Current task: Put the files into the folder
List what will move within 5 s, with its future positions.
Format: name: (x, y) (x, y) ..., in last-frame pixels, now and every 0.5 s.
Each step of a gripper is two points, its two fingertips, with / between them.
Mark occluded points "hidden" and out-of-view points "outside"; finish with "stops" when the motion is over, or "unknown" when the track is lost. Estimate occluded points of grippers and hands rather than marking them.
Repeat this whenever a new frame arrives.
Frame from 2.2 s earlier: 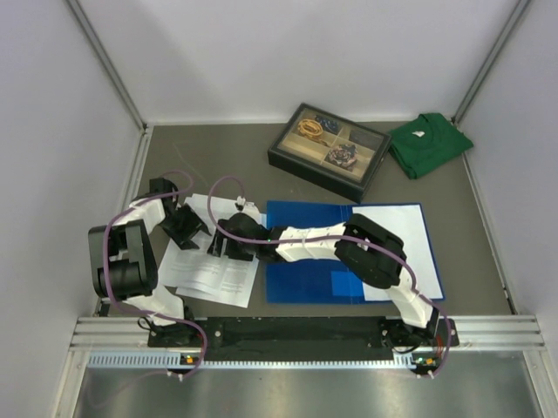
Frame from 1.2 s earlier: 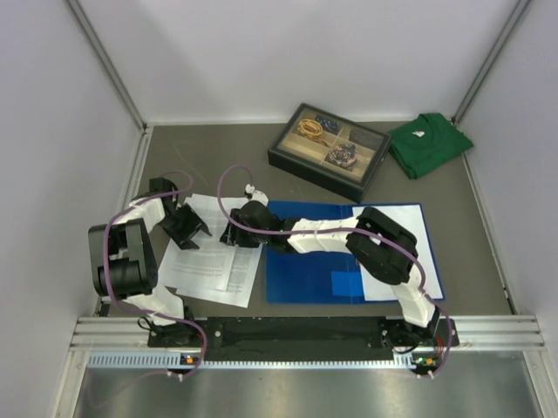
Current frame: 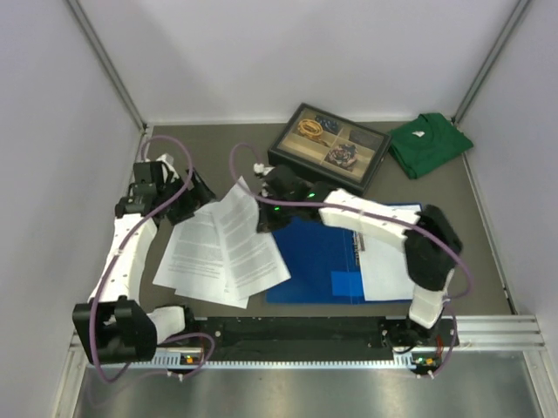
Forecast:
printed paper sheet: (249, 240) (329, 241) (385, 242) (398, 242) (399, 243) (399, 245) (397, 248) (396, 250) stops
robot's left gripper: (195, 214)/(217, 199) (247, 236)/(271, 229) (255, 248)/(275, 244) (259, 249)/(277, 245) (259, 249)/(278, 246) (260, 249)/(279, 245) (261, 248)/(280, 245) (263, 249)/(281, 246) (264, 248)/(282, 244) (254, 240)/(278, 237) (179, 223)/(203, 207)
robot's right gripper: (258, 230)/(258, 230) (368, 227)/(368, 227) (402, 229)/(402, 229) (413, 228)/(413, 228) (413, 231)/(413, 231) (415, 232)/(415, 232) (414, 232)/(414, 232) (409, 237)/(409, 237) (406, 239)/(406, 239) (402, 234)/(433, 232) (315, 180)/(348, 175)

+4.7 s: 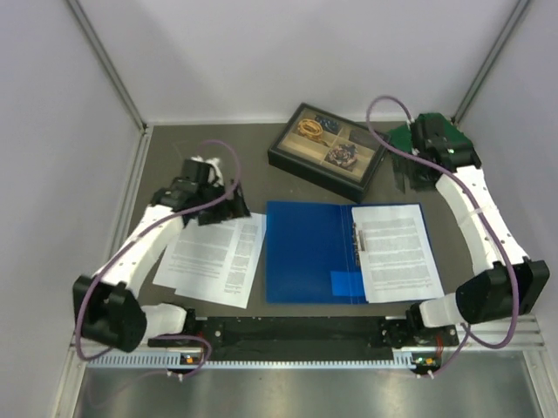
printed paper sheet: (201, 246) (201, 246) (201, 246) (201, 246) (201, 246) (200, 246) (200, 246) (214, 245) (265, 247) (374, 257) (398, 252)
robot's left gripper: (222, 220)/(249, 215) (182, 244)/(198, 226) (186, 250)/(201, 233) (187, 255)/(202, 237) (189, 256)/(204, 239) (189, 256)/(204, 239) (189, 256)/(204, 239) (186, 253)/(204, 234) (211, 214)/(235, 202) (258, 226)/(282, 223) (261, 228)/(286, 226)
robot's right gripper: (406, 191)/(442, 187) (244, 221)/(270, 216) (223, 238)/(234, 238) (225, 243)/(238, 245) (212, 240)/(226, 243) (205, 242)/(223, 245) (207, 220)/(225, 224) (222, 231)/(222, 231) (277, 220)/(277, 220) (392, 232)/(392, 232) (412, 226)/(412, 226)

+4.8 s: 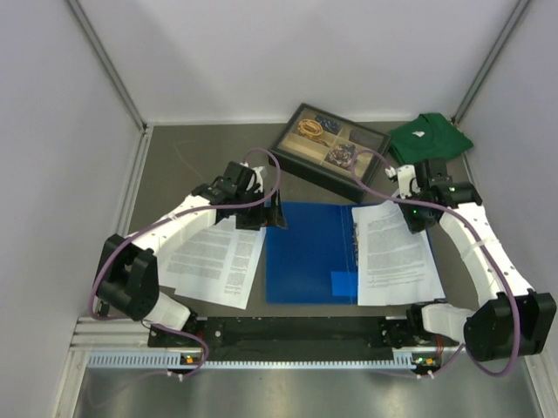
printed paper sheet: (394, 253) (406, 251) (404, 255) (401, 250) (397, 250) (394, 251) (393, 250) (392, 249) (396, 252) stops
robot's left gripper: (261, 228)/(285, 226) (261, 228)/(285, 227) (261, 229)/(286, 228) (261, 228)/(286, 227) (261, 231)/(286, 230) (262, 231)/(286, 230) (262, 231)/(286, 230) (262, 230)/(287, 229) (257, 221)/(283, 221) (181, 219)/(207, 205) (184, 246)/(203, 226)
robot's right gripper: (412, 228)/(412, 228) (415, 225)/(415, 225) (406, 229)/(406, 229) (407, 226)/(407, 226) (408, 228)/(408, 228) (405, 230)/(405, 230) (405, 230)/(405, 230) (404, 226)/(404, 226) (395, 218)/(423, 225) (339, 173)/(373, 171) (225, 221)/(241, 220)

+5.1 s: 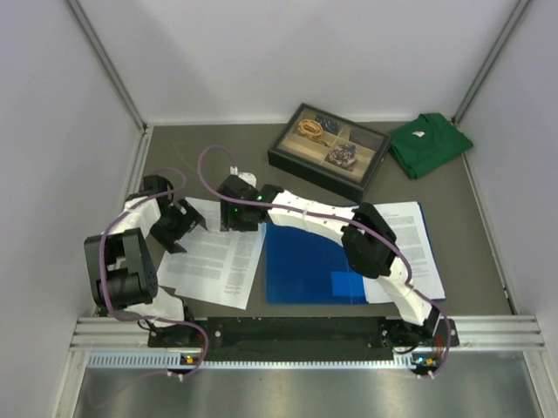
printed paper sheet: (221, 257) (221, 257) (221, 257) (221, 257) (226, 258) (227, 258) (227, 259) (227, 259) (225, 261) (223, 267) (222, 270)
robot's left gripper: (186, 250)/(205, 230) (190, 254)/(206, 233) (191, 254)/(206, 233) (191, 254)/(205, 234) (196, 255)/(209, 234) (197, 256)/(210, 235) (185, 240)/(199, 220) (192, 244)/(206, 224) (193, 244)/(206, 224) (193, 245)/(207, 224) (198, 245)/(210, 223)
robot's right gripper: (223, 228)/(239, 228) (225, 238)/(239, 240) (214, 238)/(232, 242) (214, 236)/(237, 238) (218, 236)/(242, 239) (213, 236)/(236, 239) (226, 229)/(252, 224) (228, 214)/(253, 209) (215, 215)/(239, 214) (214, 221)/(236, 223) (215, 220)/(231, 226)

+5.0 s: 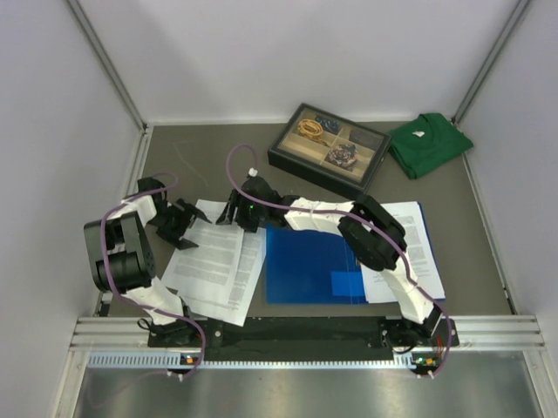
printed paper sheet: (205, 250) (217, 253) (325, 245) (390, 257) (402, 251) (402, 250) (399, 252) stops
robot's left gripper: (198, 245)/(210, 223) (186, 226)/(203, 205) (237, 212)/(261, 202) (257, 217)/(282, 211) (257, 214)/(282, 209) (258, 215)/(283, 211) (257, 215)/(283, 211) (257, 215)/(282, 211) (255, 211)/(282, 207) (193, 223)/(218, 208) (186, 259)/(202, 237)
robot's right gripper: (217, 222)/(231, 227) (228, 223)/(228, 223) (337, 211)/(337, 211) (406, 227)/(406, 227) (407, 219)/(407, 219) (394, 222)/(394, 222) (399, 224)/(399, 224) (399, 221)/(399, 221) (384, 216)/(412, 217) (372, 174)/(409, 170) (238, 248)/(263, 244)

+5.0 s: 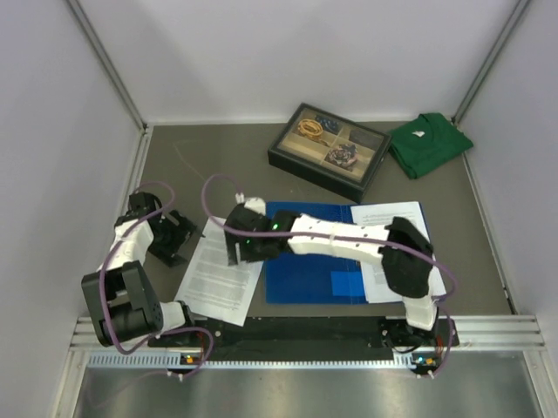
printed paper sheet: (222, 270) (222, 270) (222, 269) (220, 266) (217, 260) (217, 257) (215, 256) (218, 257) (220, 258) (240, 253) (324, 242)
robot's left gripper: (187, 260)/(202, 237) (190, 266)/(203, 244) (191, 264)/(204, 243) (196, 269)/(207, 247) (196, 269)/(207, 247) (198, 268)/(208, 246) (199, 268)/(209, 245) (199, 268)/(209, 245) (199, 268)/(209, 245) (191, 263)/(205, 239) (221, 223)/(241, 209)
robot's right gripper: (231, 260)/(256, 257) (224, 279)/(250, 280) (234, 279)/(260, 280) (224, 270)/(250, 272) (224, 259)/(252, 258) (212, 255)/(239, 253) (205, 258)/(227, 253) (207, 235)/(229, 233) (215, 241)/(233, 239) (226, 241)/(226, 241) (327, 215)/(327, 215)

